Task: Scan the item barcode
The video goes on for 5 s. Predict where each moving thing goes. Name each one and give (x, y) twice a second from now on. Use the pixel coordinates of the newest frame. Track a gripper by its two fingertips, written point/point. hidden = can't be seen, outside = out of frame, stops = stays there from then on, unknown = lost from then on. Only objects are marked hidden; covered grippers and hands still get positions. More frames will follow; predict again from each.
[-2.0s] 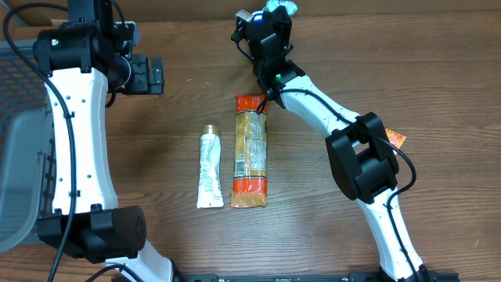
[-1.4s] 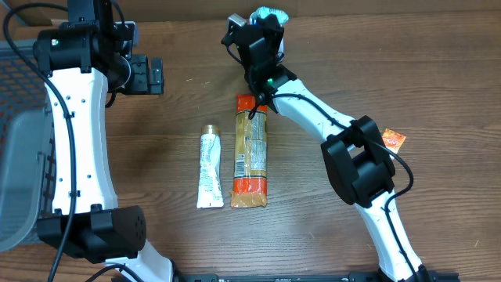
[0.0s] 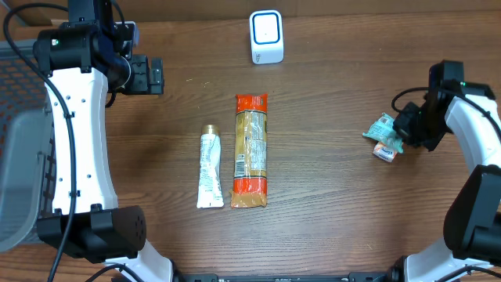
teal packet: (384, 132) (381, 131) (377, 127) (375, 122) (370, 121) (369, 121) (369, 121) (369, 121) (369, 121) (369, 121) hidden
spaghetti pack with orange ends: (250, 151) (250, 151) (250, 151) (250, 151) (250, 151) (249, 151) (242, 150) (267, 160) (279, 161) (287, 159) (294, 162)
right gripper: (395, 128)/(398, 134) (400, 118)/(415, 132) (357, 103)/(379, 117) (277, 134)/(302, 145) (256, 146)/(290, 157) (248, 147)/(282, 159) (245, 150)/(273, 159) (267, 159)/(280, 162) (274, 161)/(287, 162) (275, 162)/(293, 162) (284, 153)/(308, 155)

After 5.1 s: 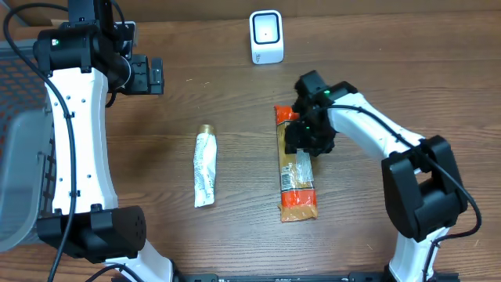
spaghetti pack with orange ends: (295, 163) (296, 162) (289, 160) (282, 159) (277, 156) (278, 150) (278, 149) (280, 149) (284, 149) (291, 152) (305, 162)
right gripper: (287, 150)/(312, 154) (295, 149)/(319, 153) (289, 148)/(308, 151) (283, 147)/(297, 150) (278, 144)/(288, 148) (280, 139)/(287, 143) (279, 139)/(287, 143) (280, 139)/(287, 143) (284, 140)/(291, 144) (291, 143)/(298, 146) (303, 152)/(312, 154)

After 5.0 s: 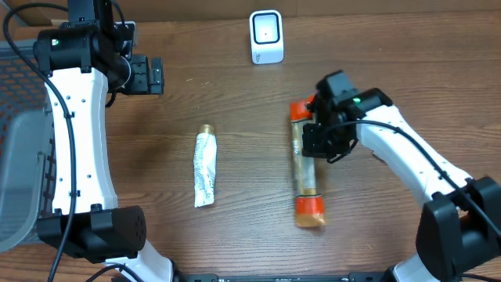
spaghetti pack with orange ends: (305, 162) (300, 163) (297, 165) (296, 167) (296, 167) (292, 167) (278, 163) (274, 155) (289, 168) (290, 183) (289, 171)
right gripper: (303, 152)/(312, 154) (289, 156)/(303, 155) (277, 163)/(299, 157) (272, 168)/(300, 159) (272, 166)/(300, 159) (271, 164)/(296, 158) (267, 155)/(283, 152) (272, 144)/(282, 145) (287, 157)/(298, 156) (287, 175)/(298, 173) (288, 163)/(298, 163)

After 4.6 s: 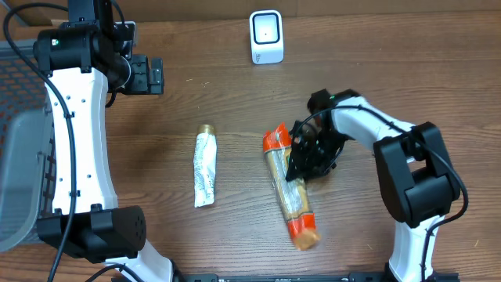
spaghetti pack with orange ends: (290, 186) (288, 167) (287, 148) (287, 136) (272, 138) (272, 148) (287, 159) (285, 159) (281, 149) (278, 138) (276, 125)
right gripper: (287, 179)/(298, 176) (288, 159)/(298, 160) (289, 139)/(298, 143) (290, 128)/(297, 133) (275, 133)/(283, 136) (277, 139)/(289, 142) (295, 142)/(315, 147) (285, 164)/(305, 168) (280, 159)/(295, 163) (278, 152)/(287, 155) (276, 144)/(283, 147)

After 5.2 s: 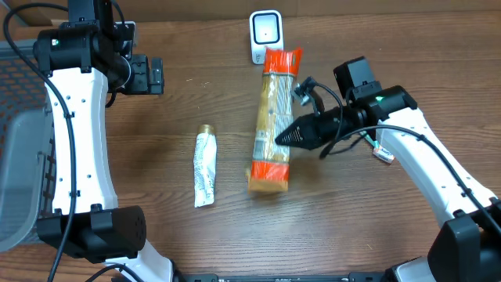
spaghetti pack with orange ends: (275, 120) (278, 42) (260, 16) (252, 9) (249, 13) (257, 25) (265, 36) (351, 81) (372, 108) (362, 124) (353, 136)
right gripper: (276, 140)/(283, 144) (278, 56)/(285, 58) (277, 23)/(273, 28) (274, 11)/(270, 16) (272, 13)/(269, 19) (277, 24)/(273, 30) (281, 35)/(277, 41) (354, 99)/(361, 98) (374, 123)/(388, 122) (369, 122)/(390, 123) (364, 105)/(393, 110)

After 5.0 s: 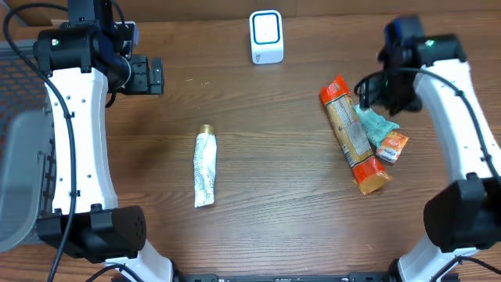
white tube with gold cap: (205, 166) (205, 166) (205, 166) (207, 167) (212, 166) (234, 164) (257, 162) (258, 160) (258, 160) (251, 164) (260, 145)
right gripper: (364, 105)/(393, 110) (313, 84)/(342, 90) (248, 123)/(276, 128) (225, 153)/(252, 156) (212, 176)/(238, 176) (237, 171)/(261, 169) (262, 165)/(284, 161) (262, 140)/(285, 142) (250, 150)/(275, 154) (244, 157)/(258, 160) (251, 137)/(259, 141)

